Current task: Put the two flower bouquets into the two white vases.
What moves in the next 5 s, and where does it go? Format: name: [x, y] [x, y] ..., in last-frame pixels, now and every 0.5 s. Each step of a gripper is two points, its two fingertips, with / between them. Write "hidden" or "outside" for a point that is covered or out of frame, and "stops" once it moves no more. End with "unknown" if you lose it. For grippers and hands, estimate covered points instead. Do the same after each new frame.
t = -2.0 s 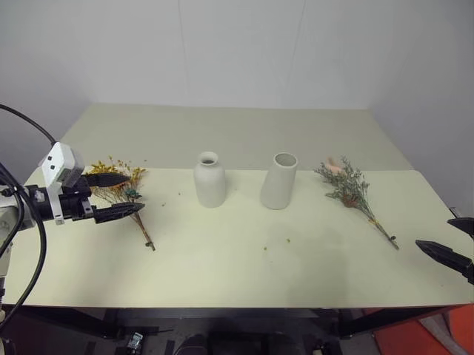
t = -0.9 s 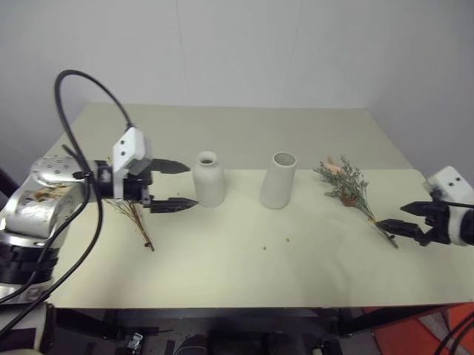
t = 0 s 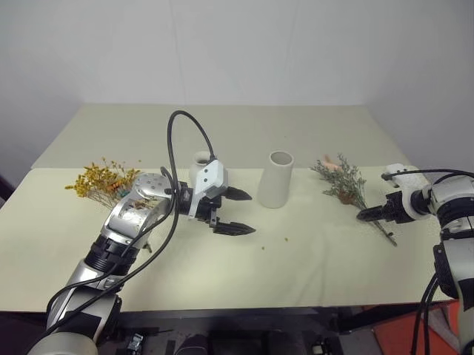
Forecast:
green bouquet with pine cone: [351, 192] [348, 188] [358, 144] [370, 92] [349, 58] [307, 61] [295, 77] [277, 123] [277, 126] stops
left gripper: [253, 198]/[256, 231] [251, 200]/[255, 232] [250, 199]/[253, 231] [248, 198]/[251, 230] [241, 195]/[246, 225] [224, 192]/[232, 220] [223, 193]/[231, 221] [222, 191]/[231, 218] [199, 187]/[215, 206] [153, 187]/[181, 196] [130, 195]/[160, 202]
right gripper: [364, 212]/[356, 217] [368, 214]/[366, 217] [362, 186]/[359, 189] [356, 152]/[352, 155] [327, 124]/[323, 127] [292, 127]/[287, 130] [288, 130]/[276, 136] [300, 148]/[272, 163] [299, 173]/[275, 193] [281, 189]/[263, 214] [256, 194]/[242, 220]

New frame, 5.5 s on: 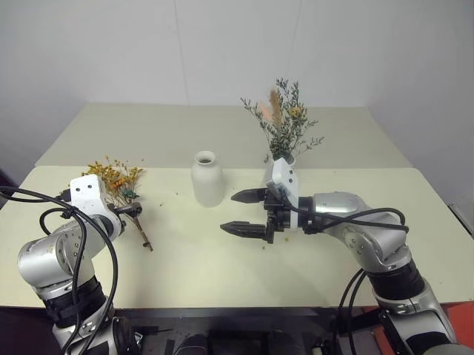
yellow flower bouquet: [117, 192] [117, 192] [116, 193] [100, 148] [128, 94] [164, 43] [203, 50] [226, 57] [237, 70] [220, 94] [204, 118]
left gripper: [106, 203]/[139, 207] [115, 211]/[147, 209] [124, 212]/[129, 212] [112, 177]/[116, 177] [142, 128]/[147, 129] [179, 81]/[183, 83] [200, 93]/[205, 96] [215, 107]/[219, 109] [221, 120]/[226, 125] [202, 126]/[214, 139] [183, 131]/[203, 154]
right gripper: [230, 198]/[220, 226] [235, 200]/[223, 228] [238, 203]/[225, 229] [240, 203]/[227, 229] [254, 194]/[237, 218] [270, 185]/[250, 206] [285, 184]/[263, 203] [300, 184]/[277, 202] [309, 185]/[286, 202] [310, 187]/[287, 204] [310, 189]/[287, 206]

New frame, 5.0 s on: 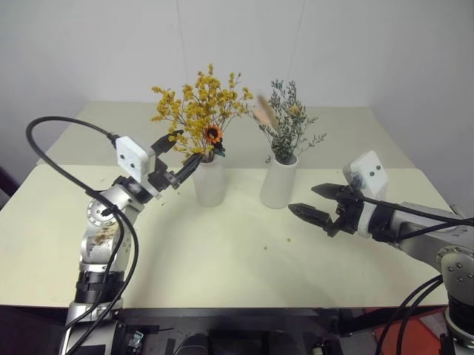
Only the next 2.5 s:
left gripper: [183, 131]/[203, 154] [168, 141]/[188, 161] [156, 149]/[173, 171] [147, 154]/[162, 177] [155, 154]/[168, 177] [159, 153]/[171, 177]
right gripper: [310, 189]/[287, 206] [332, 191]/[309, 210] [360, 194]/[336, 216] [384, 195]/[359, 220] [384, 199]/[358, 224] [386, 200]/[358, 224]

